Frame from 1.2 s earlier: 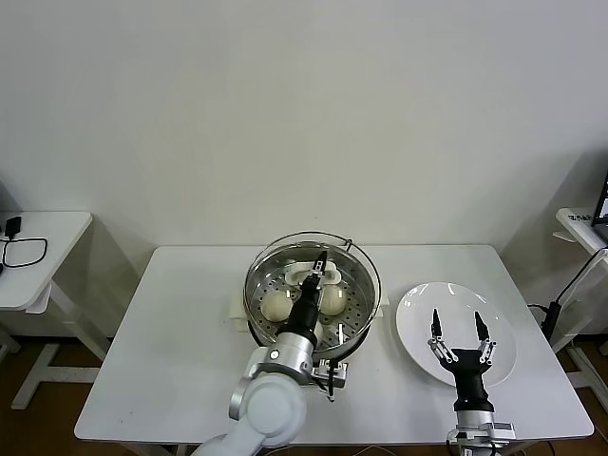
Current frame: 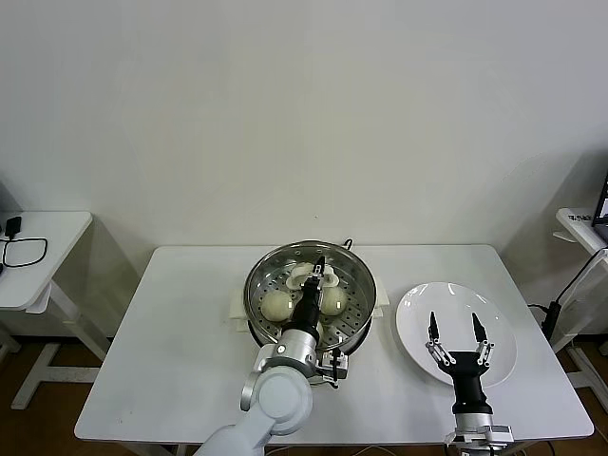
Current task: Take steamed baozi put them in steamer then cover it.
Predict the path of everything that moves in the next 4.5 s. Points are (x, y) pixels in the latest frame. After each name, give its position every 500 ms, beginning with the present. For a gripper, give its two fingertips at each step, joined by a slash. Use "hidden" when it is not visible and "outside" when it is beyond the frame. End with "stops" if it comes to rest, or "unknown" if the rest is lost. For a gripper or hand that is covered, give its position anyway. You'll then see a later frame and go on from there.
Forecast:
robot's left gripper: (322, 257)/(322, 261) (321, 258)/(321, 262) (319, 259)/(319, 263) (316, 257)/(316, 265) (309, 259)/(310, 284) (282, 265)/(302, 293) (199, 277)/(244, 292) (163, 287)/(211, 294) (164, 292)/(211, 298) (169, 294)/(215, 300)
robot's right gripper: (478, 317)/(437, 315) (476, 316)/(435, 315) (476, 316)/(434, 315) (477, 315)/(435, 314) (478, 314)/(436, 313) (482, 314)/(439, 313) (484, 302)/(440, 300) (487, 295)/(443, 292) stops

